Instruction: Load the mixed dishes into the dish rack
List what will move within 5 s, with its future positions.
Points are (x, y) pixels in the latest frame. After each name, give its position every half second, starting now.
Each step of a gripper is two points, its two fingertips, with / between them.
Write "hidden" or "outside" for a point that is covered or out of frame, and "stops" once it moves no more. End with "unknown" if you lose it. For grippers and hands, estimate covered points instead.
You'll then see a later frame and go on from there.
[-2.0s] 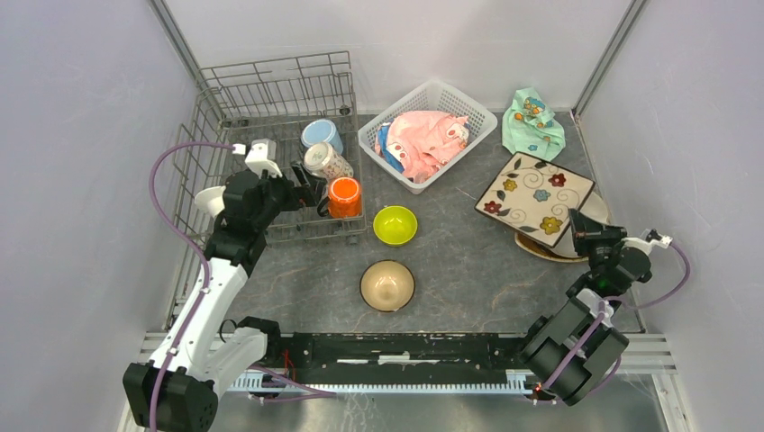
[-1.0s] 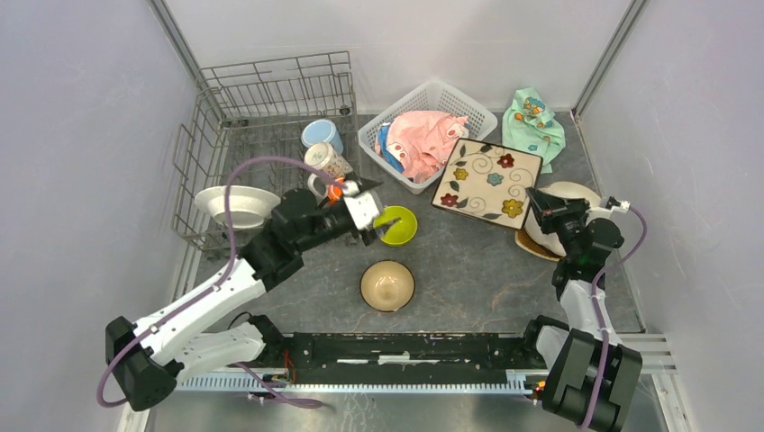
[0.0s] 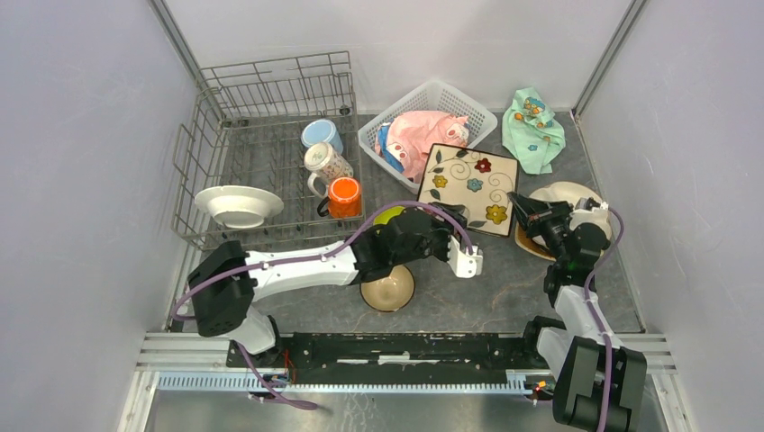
square floral plate with dark underside: (468, 190) (468, 192) (469, 198) (430, 180) (414, 157) (362, 141) (309, 126) (277, 118) (286, 126) (291, 135) (291, 145)
left gripper: (460, 220)/(460, 211) (463, 223)/(463, 215) (461, 226)/(461, 217) (426, 191)/(426, 182) (405, 166)/(405, 157) (353, 151)/(352, 143) (300, 136)/(297, 129) (267, 129)/(263, 122) (272, 138)/(269, 130) (276, 146)/(272, 139) (276, 155)/(273, 147)
right gripper: (507, 192)/(511, 202) (506, 195)/(510, 204) (506, 200)/(511, 210) (512, 184)/(524, 210) (505, 186)/(522, 215) (487, 206)/(505, 231) (468, 226)/(488, 249) (444, 214)/(459, 238) (410, 138)/(407, 174) (368, 92)/(359, 136) (325, 108)/(326, 146)

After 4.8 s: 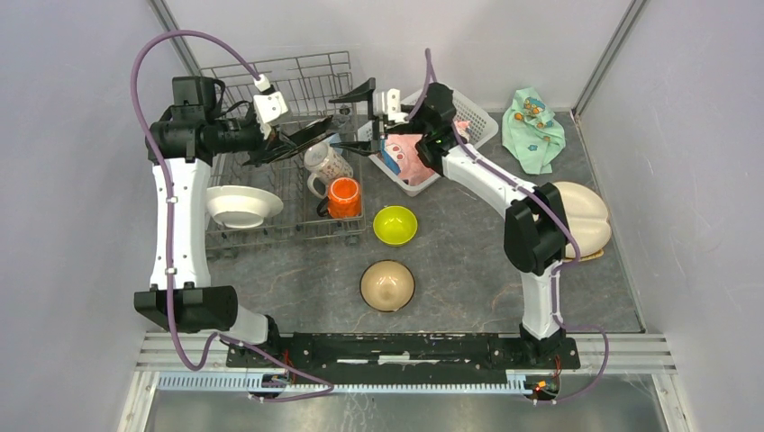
square floral plate with dark underside: (291, 142) (290, 151) (303, 176) (304, 157) (302, 145) (292, 139) (271, 138) (258, 151) (254, 155) (250, 159) (246, 165)
left gripper: (276, 152)/(272, 144) (277, 161)/(273, 154) (278, 186)/(276, 179) (268, 161)/(266, 152) (270, 151)/(250, 121) (270, 141)/(229, 91) (248, 111)/(208, 77) (240, 113)/(196, 81) (237, 129)/(209, 104) (236, 154)/(229, 131) (234, 170)/(232, 151)
right gripper: (328, 101)/(330, 144) (316, 123)/(318, 149) (333, 163)/(334, 175) (322, 151)/(322, 163) (313, 144)/(313, 155) (302, 139)/(301, 150) (281, 138)/(279, 150) (271, 153)/(269, 164) (270, 157)/(267, 167) (269, 161)/(267, 170) (269, 168)/(267, 176)

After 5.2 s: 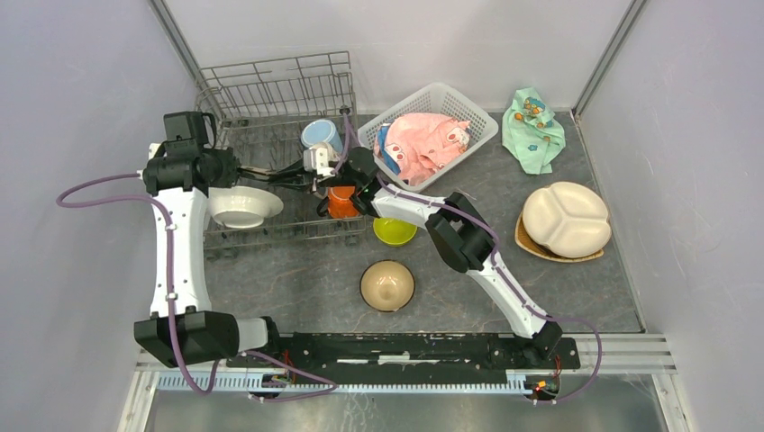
square floral plate with dark underside: (243, 169) (241, 162) (239, 161) (236, 155) (233, 159) (238, 164) (229, 156) (231, 139) (234, 139) (236, 134) (237, 129)
left gripper: (233, 175)/(232, 159) (228, 165)/(228, 153) (225, 159)/(226, 151) (221, 155)/(222, 147) (213, 161)/(215, 153) (212, 164)/(214, 158) (206, 154)/(207, 148) (209, 138)/(210, 131) (215, 138)/(216, 131) (221, 134)/(223, 127) (228, 130)/(230, 123)
right gripper: (269, 173)/(267, 180) (264, 170)/(263, 178) (262, 165)/(259, 172) (258, 154)/(258, 166) (271, 135)/(265, 158) (309, 141)/(295, 172) (335, 158)/(321, 190) (343, 168)/(329, 198) (347, 170)/(333, 198) stops

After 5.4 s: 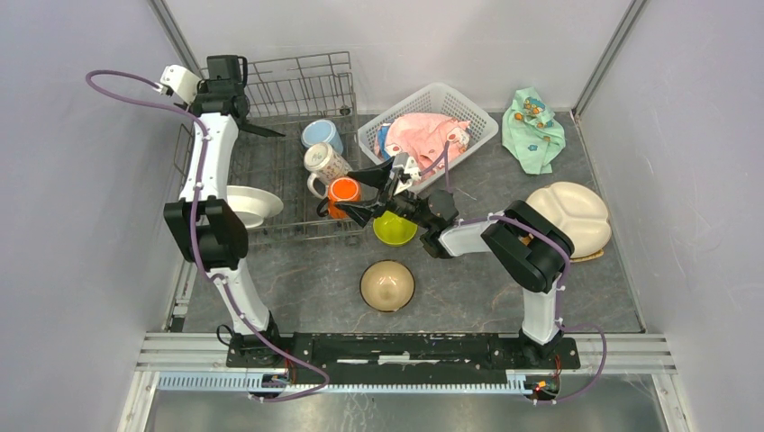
right gripper: (347, 173)/(334, 204) (350, 187)/(339, 216) (347, 189)/(337, 216) (345, 189)/(334, 217) stops

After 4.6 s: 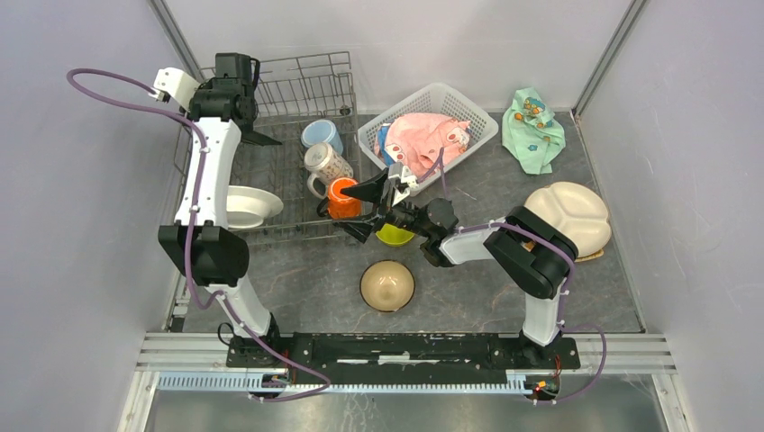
left gripper: (238, 131)/(240, 123) (240, 131)/(242, 123) (239, 130)/(242, 120) (238, 129)/(242, 117) (234, 125)/(246, 106) (213, 128)/(225, 107) (187, 128)/(197, 106) (191, 126)/(198, 106) (196, 126)/(201, 113) (199, 126)/(201, 117) (203, 124)/(206, 116)
right gripper: (340, 191)/(332, 221) (340, 191)/(332, 221) (341, 190)/(332, 221) (341, 190)/(332, 221) (341, 188)/(332, 219) (351, 181)/(340, 215) (362, 174)/(348, 212) (359, 174)/(344, 212) (356, 175)/(342, 214) (355, 179)/(342, 218) (359, 182)/(344, 220)

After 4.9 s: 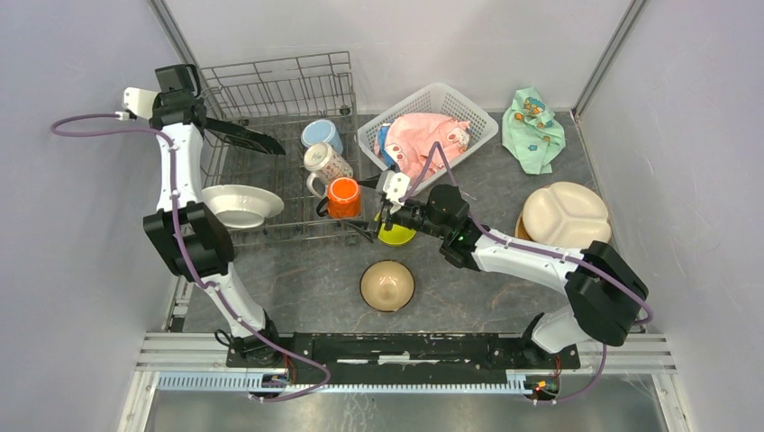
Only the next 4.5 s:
left gripper: (202, 124)/(204, 116) (208, 123)/(210, 116) (210, 129)/(216, 118) (214, 136)/(223, 120) (216, 141)/(228, 122) (216, 143)/(228, 121) (213, 132)/(224, 109) (221, 133)/(232, 112) (226, 123)/(237, 96) (229, 132)/(240, 108)
right gripper: (358, 181)/(344, 220) (362, 184)/(344, 222) (375, 190)/(369, 226) (391, 199)/(397, 232) (404, 212)/(419, 241) (406, 236)/(421, 260) (404, 224)/(422, 248) (405, 218)/(419, 243) (406, 212)/(421, 238) (408, 205)/(422, 234)

